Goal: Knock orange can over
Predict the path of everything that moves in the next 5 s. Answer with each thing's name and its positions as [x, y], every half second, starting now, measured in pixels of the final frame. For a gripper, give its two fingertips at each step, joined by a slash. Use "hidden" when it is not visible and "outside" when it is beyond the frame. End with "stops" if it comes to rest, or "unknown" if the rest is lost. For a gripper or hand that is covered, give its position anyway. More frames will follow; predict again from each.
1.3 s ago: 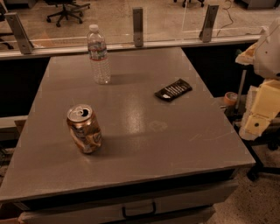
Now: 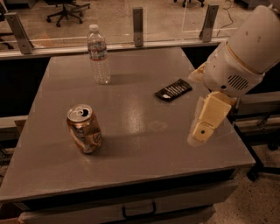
orange soda can: [85, 129] [85, 129] [85, 129] [85, 129] [85, 129] [85, 129] [84, 128] [84, 119] [96, 104] [117, 84] [131, 77]
robot gripper: [193, 142]/[190, 77] [158, 119]/[158, 59] [125, 106]/[128, 47] [112, 117]/[119, 65] [109, 128]/[116, 79] [97, 134]/[102, 87] [81, 139]/[85, 99] [81, 130]/[86, 103] [91, 115]/[97, 93] [113, 94]/[118, 73] [126, 89]/[131, 68]

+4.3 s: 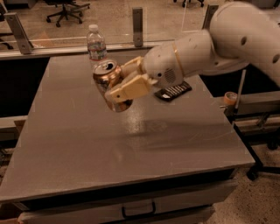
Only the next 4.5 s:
orange soda can: [112, 86] [126, 79] [133, 84] [133, 93] [128, 101] [117, 106] [96, 102] [97, 100] [95, 104] [93, 109]
robot gripper: [108, 96]/[114, 74] [122, 91]/[127, 70] [128, 95]/[133, 74] [128, 104]/[133, 83] [124, 111]/[127, 91] [120, 119]/[124, 93] [121, 129]/[129, 83] [136, 120]/[139, 73] [174, 101]/[174, 46] [208, 85]/[205, 22]

